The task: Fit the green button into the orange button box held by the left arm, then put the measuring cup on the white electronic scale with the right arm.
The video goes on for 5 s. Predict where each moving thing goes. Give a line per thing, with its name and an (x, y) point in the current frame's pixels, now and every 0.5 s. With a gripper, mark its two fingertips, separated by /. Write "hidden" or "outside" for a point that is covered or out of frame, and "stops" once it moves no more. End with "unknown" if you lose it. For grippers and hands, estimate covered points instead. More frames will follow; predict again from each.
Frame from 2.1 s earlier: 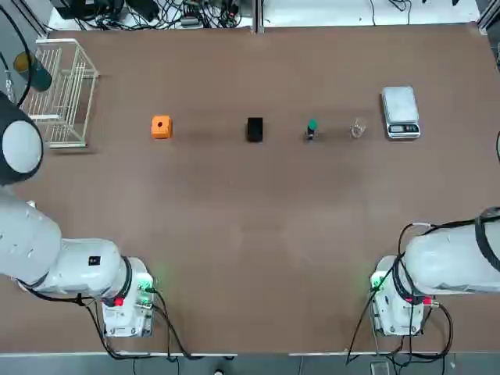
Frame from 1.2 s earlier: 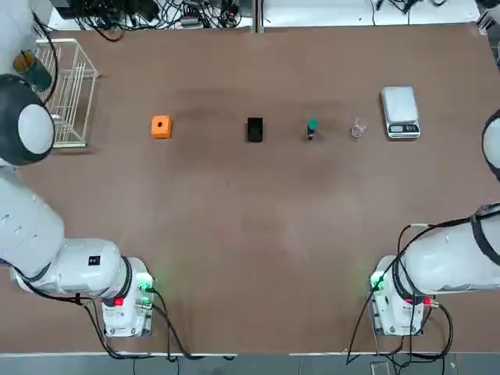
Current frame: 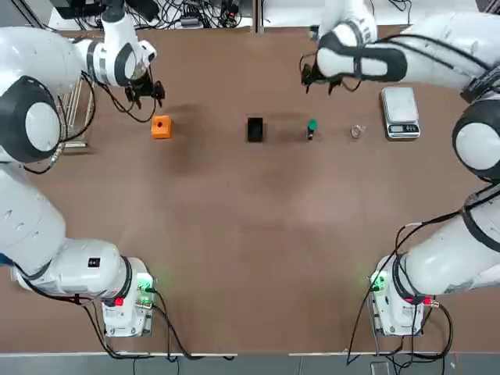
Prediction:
green push button: (311, 130) (311, 130) (311, 130) (311, 130) (311, 130) (311, 130) (311, 130) (311, 130) (312, 129) (306, 119) (290, 99)
left gripper: (140, 109)/(161, 107) (145, 120)/(166, 118) (146, 123)/(167, 120) (149, 127)/(170, 126) stops
right gripper: (307, 94)/(330, 95) (303, 119)/(325, 119) (304, 126)/(326, 126) (303, 123)/(325, 124) (302, 127)/(323, 129) (303, 128)/(322, 131) (304, 130)/(321, 132) (306, 130)/(318, 132) (308, 129)/(317, 130) (302, 119)/(311, 121) (285, 99)/(295, 100)

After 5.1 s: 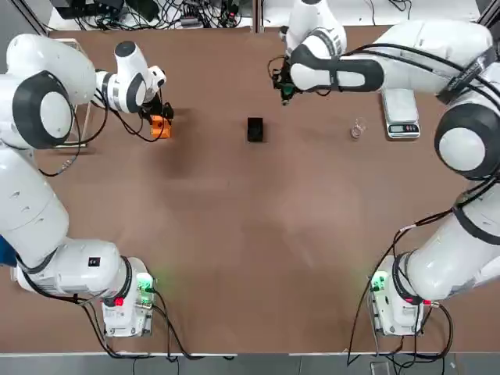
orange button box: (161, 127) (161, 127) (161, 127) (160, 123) (160, 94) (168, 85) (178, 81) (188, 77) (200, 80) (212, 83) (241, 103)
green push button: (287, 95) (262, 109) (255, 118) (255, 123) (255, 126) stops
left gripper: (151, 125)/(171, 124) (151, 127)/(171, 126) (151, 128)/(171, 127) (150, 123)/(170, 121) (150, 94)/(171, 94) (158, 86)/(178, 86) (168, 82)/(188, 82) (178, 78)/(199, 78) (190, 80)/(211, 80) (202, 83)/(223, 83) (230, 104)/(251, 103)
right gripper: (282, 95)/(291, 96) (257, 108)/(266, 109) (251, 117)/(260, 119) (250, 122)/(259, 123) (250, 126)/(259, 127) (250, 127)/(259, 129) (248, 125)/(261, 127) (245, 123)/(263, 124) (263, 95)/(287, 98) (289, 67)/(314, 70) (332, 47)/(361, 49)

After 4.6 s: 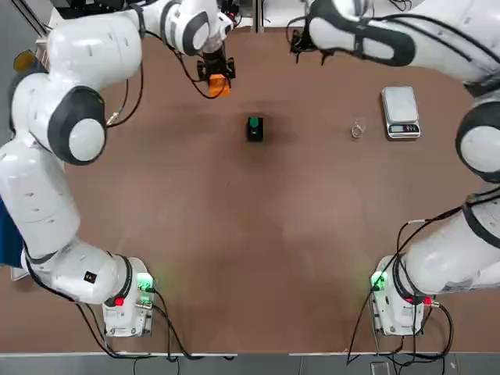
orange button box: (220, 85) (246, 108) (254, 118) (253, 119) (253, 119) (252, 120) (253, 120) stops
left gripper: (209, 85)/(230, 85) (236, 109)/(256, 108) (244, 118)/(264, 118) (243, 119)/(263, 119) (243, 120)/(263, 119) (242, 120)/(263, 120) (243, 121)/(263, 120) (243, 122)/(263, 121) stops
right gripper: (297, 63)/(322, 66) (341, 43)/(370, 45) (394, 37)/(423, 40) (394, 34)/(423, 37) (394, 32)/(423, 34) (391, 35)/(419, 37) (375, 64)/(399, 67) (358, 93)/(380, 97) (345, 117)/(364, 121) (346, 120)/(362, 123) (347, 123)/(361, 126)

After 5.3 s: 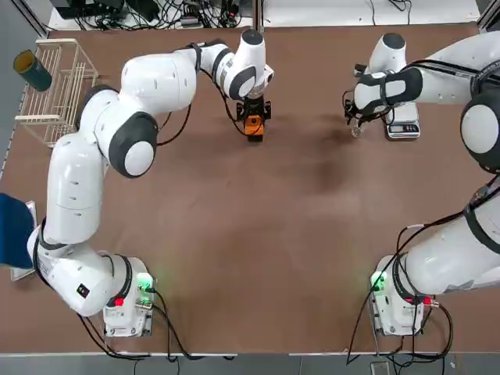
small clear measuring cup: (358, 129) (358, 129) (358, 129) (358, 129) (358, 129) (358, 127) (365, 116) (391, 98) (406, 95) (403, 100) (402, 102)
left gripper: (244, 126)/(264, 125) (245, 126)/(265, 125) (244, 125)/(264, 124) (244, 125)/(264, 124) (244, 125)/(264, 124) (244, 125)/(264, 124) (243, 125)/(265, 124) (243, 122)/(266, 121) (243, 120)/(266, 120) (242, 117)/(265, 116) (242, 110)/(262, 109)
right gripper: (348, 125)/(360, 127) (349, 126)/(359, 127) (350, 127)/(359, 128) (352, 127)/(359, 128) (353, 127)/(359, 128) (354, 125)/(360, 126) (361, 115)/(367, 115) (387, 97)/(393, 98) (402, 94)/(408, 95) (398, 99)/(404, 100) (398, 100)/(404, 101)

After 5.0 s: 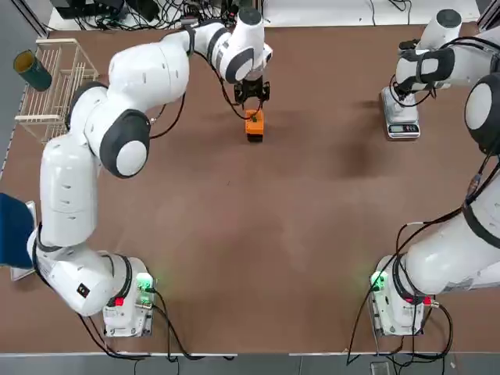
left gripper: (242, 110)/(262, 109) (248, 109)/(253, 109) (251, 114)/(254, 114) (252, 117)/(255, 117) (252, 118)/(255, 118) (252, 119)/(255, 119) stops
right gripper: (398, 100)/(404, 101) (397, 101)/(404, 102) (393, 99)/(410, 99) (398, 80)/(420, 80) (408, 49)/(433, 48) (417, 17)/(446, 17) (420, 4)/(451, 4) (418, 3)/(449, 3) (416, 3)/(447, 2) stops

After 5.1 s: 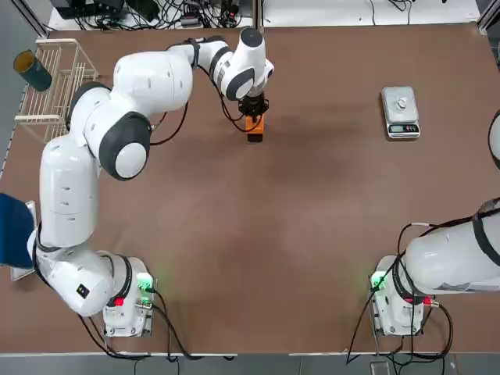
left gripper: (253, 123)/(256, 123) (253, 123)/(256, 123) (253, 123)/(256, 123) (253, 123)/(256, 123) (252, 122)/(255, 122) (252, 121)/(255, 121) (252, 121)/(255, 121) (252, 121)/(255, 121) (252, 120)/(255, 120) (250, 113)/(253, 113) (246, 104)/(249, 104)

